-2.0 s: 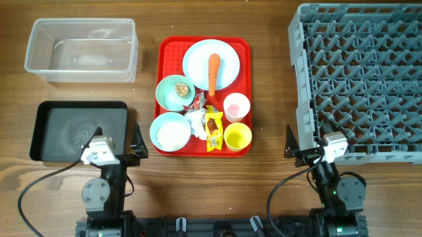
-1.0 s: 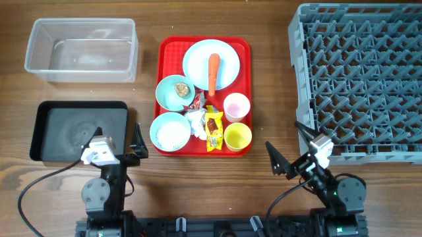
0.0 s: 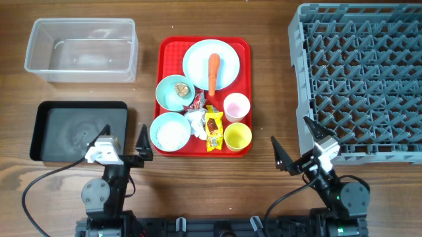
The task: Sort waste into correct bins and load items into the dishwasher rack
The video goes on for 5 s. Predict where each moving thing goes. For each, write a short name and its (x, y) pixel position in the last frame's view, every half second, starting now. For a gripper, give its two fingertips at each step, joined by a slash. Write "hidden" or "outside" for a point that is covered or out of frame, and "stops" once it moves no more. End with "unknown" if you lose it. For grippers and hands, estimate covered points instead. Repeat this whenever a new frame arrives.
pink cup: (236, 107) (236, 107) (236, 107) (239, 108) (236, 95) (231, 78) (226, 65) (225, 63) (224, 58) (231, 64) (229, 57)
robot's left gripper: (110, 125)/(143, 125) (111, 97)/(145, 93) (140, 87)/(169, 85) (143, 87)/(166, 86) (218, 97)/(240, 102) (233, 99)/(233, 99) (216, 63)/(216, 63) (215, 62)/(215, 62) (217, 60)/(217, 60) (223, 63)/(223, 63) (217, 52)/(217, 52)
robot's right gripper: (273, 136)/(304, 117) (272, 80)/(303, 68) (243, 92)/(270, 93) (247, 103)/(259, 105) (307, 64)/(331, 76) (306, 66)/(330, 78) (245, 65)/(251, 56) (228, 75)/(231, 67) (226, 64)/(229, 58) (229, 68)/(232, 60) (239, 63)/(243, 57)

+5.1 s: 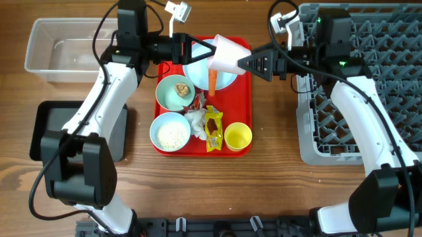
pink cup: (229, 56) (228, 55) (231, 44) (247, 46) (280, 60) (337, 88) (382, 129) (371, 134) stops
yellow cup: (237, 136) (237, 136) (237, 136) (237, 136) (237, 136) (237, 136) (237, 136) (237, 136) (237, 136) (237, 136) (239, 124)
robot's left gripper: (217, 51)/(217, 51) (218, 51)/(218, 51) (220, 52)/(221, 53) (220, 52)/(221, 53) (215, 54)/(219, 52) (184, 68)/(202, 61) (184, 70)/(201, 62) (183, 71)/(201, 63) (183, 72)/(201, 64) (206, 108)/(225, 115) (226, 125)/(231, 127)
robot's right gripper: (239, 64)/(243, 57) (233, 66)/(235, 60) (238, 52)/(242, 47) (251, 47)/(256, 45) (274, 68)/(289, 72) (373, 93)/(394, 107) (376, 121)/(395, 137) (365, 125)/(382, 141) (361, 120)/(385, 142) (334, 73)/(368, 87) (333, 73)/(366, 87)

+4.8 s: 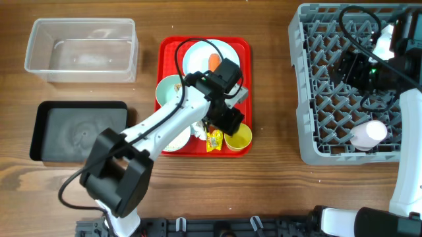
yellow cup: (237, 136) (241, 106) (244, 76) (246, 64) (251, 65) (253, 61) (256, 60) (265, 58) (274, 56) (304, 59) (365, 86)
robot's left gripper: (220, 120)/(237, 130) (230, 116)/(230, 116) (231, 62)/(231, 62) (236, 61)/(236, 61) (241, 64)/(241, 64) (242, 64)/(243, 64) (244, 64)/(244, 64) (246, 66)/(246, 66) (247, 66)/(247, 67) (214, 67)/(238, 68) (203, 64)/(230, 65)
robot's right gripper: (331, 73)/(364, 87) (326, 73)/(360, 86) (273, 71)/(277, 62) (255, 77)/(256, 65) (246, 75)/(248, 66) (246, 66)/(249, 60) (251, 64)/(254, 58) (257, 67)/(260, 61) (270, 61)/(276, 56) (289, 62)/(308, 64) (368, 86)/(390, 101)

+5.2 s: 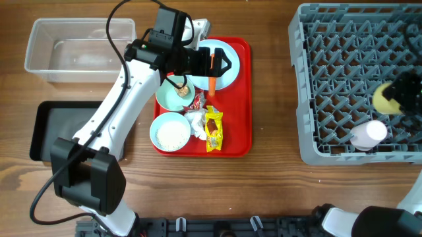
yellow cup: (388, 99) (417, 123) (411, 132) (408, 133) (405, 134) hidden (405, 134) stops
orange carrot: (214, 74) (214, 74) (214, 74) (214, 74) (214, 74) (214, 74) (213, 74) (213, 74) (172, 91) (117, 117) (84, 135)
robot's left gripper: (203, 63)/(230, 65) (203, 63)/(230, 65) (203, 63)/(230, 65) (203, 63)/(230, 65) (203, 63)/(230, 65) (202, 62)/(230, 64) (202, 61)/(223, 64) (212, 72)/(218, 72) (183, 72)/(190, 72) (108, 132)/(114, 128) (80, 139)/(89, 126)
robot's right gripper: (388, 92)/(409, 110) outside (410, 122)/outside (399, 121)/(421, 150) (400, 77)/outside (312, 53)/(347, 65) (336, 54)/(371, 71) (337, 57)/(372, 74) (338, 58)/(374, 76) (337, 61)/(373, 78) (336, 64)/(371, 81)

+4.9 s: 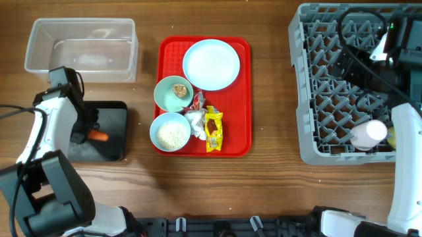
orange carrot: (83, 133) (91, 148) stops
light blue bowl: (170, 132) (170, 132) (170, 132) (168, 132) (167, 132) (166, 131) (149, 127) (115, 122) (98, 119) (97, 108) (96, 101)
white rice: (171, 135) (171, 135) (171, 135) (169, 136) (168, 136) (167, 135) (150, 130) (114, 127) (97, 129) (99, 128) (102, 127)
robot's left gripper: (82, 138)/(87, 129) (94, 119)/(110, 103) (187, 117)/(204, 119) (192, 124)/(203, 126) (181, 131)/(192, 132) (184, 134)/(186, 134) (183, 118)/(183, 118) (121, 103)/(121, 103) (96, 106)/(96, 106) (88, 92)/(88, 92) (88, 92)/(88, 92)

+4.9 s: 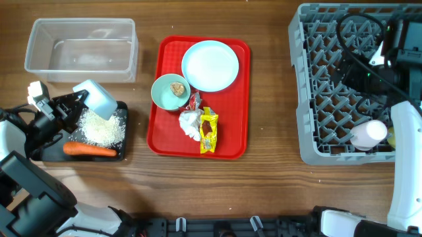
light blue bowl: (96, 99) (93, 106) (109, 107) (172, 99) (220, 99) (228, 102) stops
mint green bowl: (171, 92) (171, 92) (171, 92) (171, 92) (171, 92) (171, 92) (171, 92) hidden hidden hidden (99, 107)
robot's left gripper: (88, 92)/(88, 92) (88, 96)/(88, 96) (82, 103)/(82, 103) (183, 93)/(183, 93) (234, 106)/(236, 106) (203, 93)/(227, 99) (176, 88)/(194, 90) (188, 92)/(188, 92) (141, 102)/(141, 102) (102, 109)/(102, 109) (92, 99)/(92, 99)

